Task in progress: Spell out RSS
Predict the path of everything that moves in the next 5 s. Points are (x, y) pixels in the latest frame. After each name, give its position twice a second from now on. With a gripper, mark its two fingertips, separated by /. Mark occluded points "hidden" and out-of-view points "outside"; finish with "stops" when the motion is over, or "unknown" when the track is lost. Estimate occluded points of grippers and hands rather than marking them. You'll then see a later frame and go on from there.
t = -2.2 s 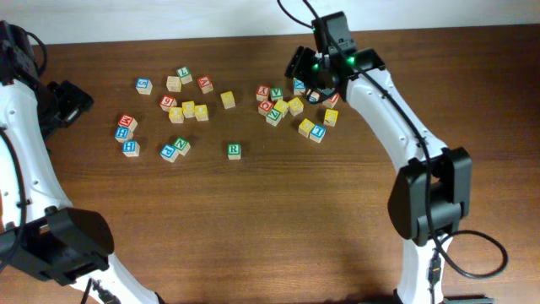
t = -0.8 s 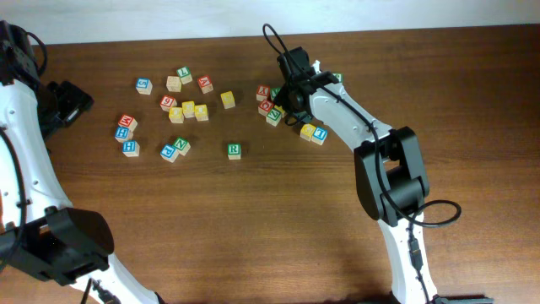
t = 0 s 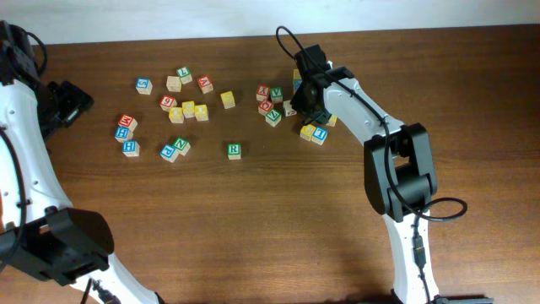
robot's right gripper: (303, 107)/(314, 113) (304, 111)/(310, 113) (293, 113)/(298, 114) (254, 152)/(260, 151) (255, 155)/(260, 154) (255, 155)/(260, 155) (254, 155)/(261, 155) (254, 158)/(269, 157) (273, 128)/(289, 129) (248, 108)/(281, 111) (346, 72)/(384, 88)

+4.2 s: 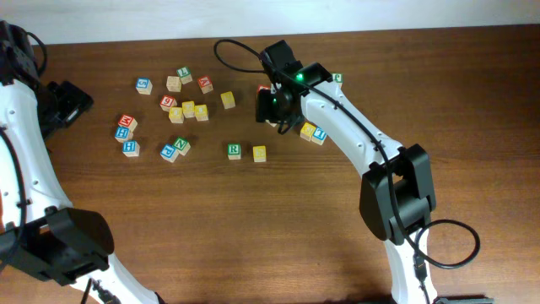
robot's left gripper: (52, 151)/(86, 114) (52, 151)/(86, 114) (52, 151)/(86, 114) (54, 151)/(87, 114) (157, 87)/(191, 65) (213, 83)/(242, 75) (217, 94)/(239, 87) (220, 100)/(239, 94) (222, 104)/(238, 99) (225, 104)/(232, 103) (234, 79)/(241, 76)
robot's right gripper: (258, 115)/(280, 116) (261, 110)/(294, 114) (383, 81)/(420, 102) (412, 80)/(448, 105) stops

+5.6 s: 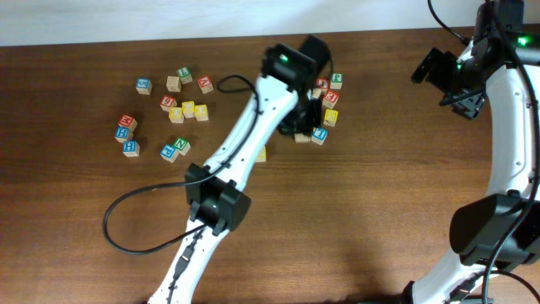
yellow S block: (302, 135) (294, 152) stops
robot's left gripper: (299, 134)/(308, 133) (296, 154)/(303, 154) (293, 156)/(303, 155) (290, 155)/(303, 155) (290, 150)/(304, 150) (272, 112)/(285, 111) (229, 102)/(229, 102) (207, 147)/(207, 147) (220, 153)/(220, 153) (229, 150)/(229, 150) (233, 151)/(233, 151)

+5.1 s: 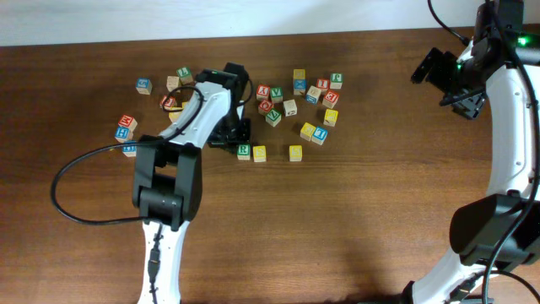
green R block: (244, 152) (249, 153) (253, 154) (259, 155) (267, 154) stops
yellow S block: (260, 154) (263, 155) (266, 156) (272, 157) (280, 154) stops
robot's left gripper: (236, 151)/(236, 151) (241, 154)/(241, 154) (246, 161)/(246, 161) (251, 166)/(251, 166) (259, 164)/(259, 164) (260, 161)/(260, 161) stops

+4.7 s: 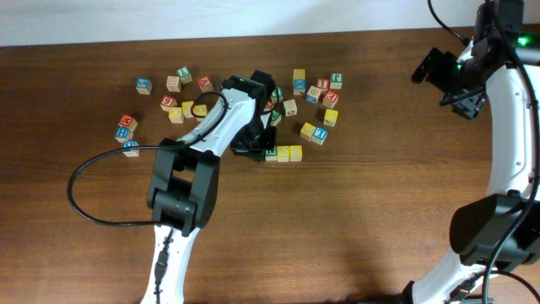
robot's left gripper: (263, 160)/(263, 160) (262, 161)/(262, 161) (236, 147)/(236, 147) (199, 153)/(199, 153) (181, 145)/(223, 138) (166, 140)/(207, 126) (140, 142)/(180, 125) (123, 153)/(163, 133) stops
robot's right gripper: (412, 80)/(448, 105) (412, 80)/(448, 105) (412, 80)/(448, 105) (412, 80)/(448, 105) (379, 86)/(411, 110) (339, 113)/(361, 117) (294, 116)/(300, 115) (270, 120)/(270, 120) (268, 133)/(268, 133) (271, 137)/(271, 137) (266, 141)/(266, 141)

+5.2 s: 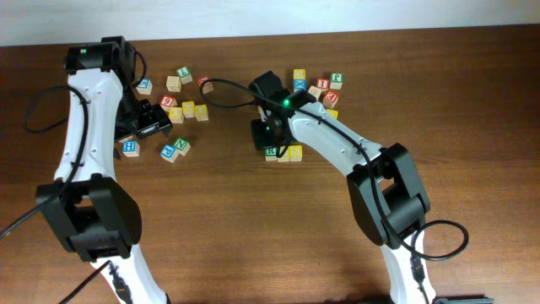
robot's left gripper: (123, 158)/(163, 138) (123, 158)/(163, 138) (123, 158)/(163, 138) (123, 158)/(163, 138) (128, 155)/(165, 138) (205, 127)/(206, 127) (244, 149)/(244, 149) (251, 152)/(251, 152) (251, 152)/(251, 152) (253, 152)/(253, 152) (255, 149)/(255, 149)
robot's right gripper: (266, 140)/(266, 140) (269, 142)/(269, 142) (270, 144)/(270, 144) (270, 143)/(270, 143) (281, 120)/(281, 120) (343, 121)/(344, 121) (340, 143)/(340, 144) (331, 149)/(331, 149) (324, 150)/(324, 150) (319, 151)/(319, 151) (312, 149)/(312, 149)

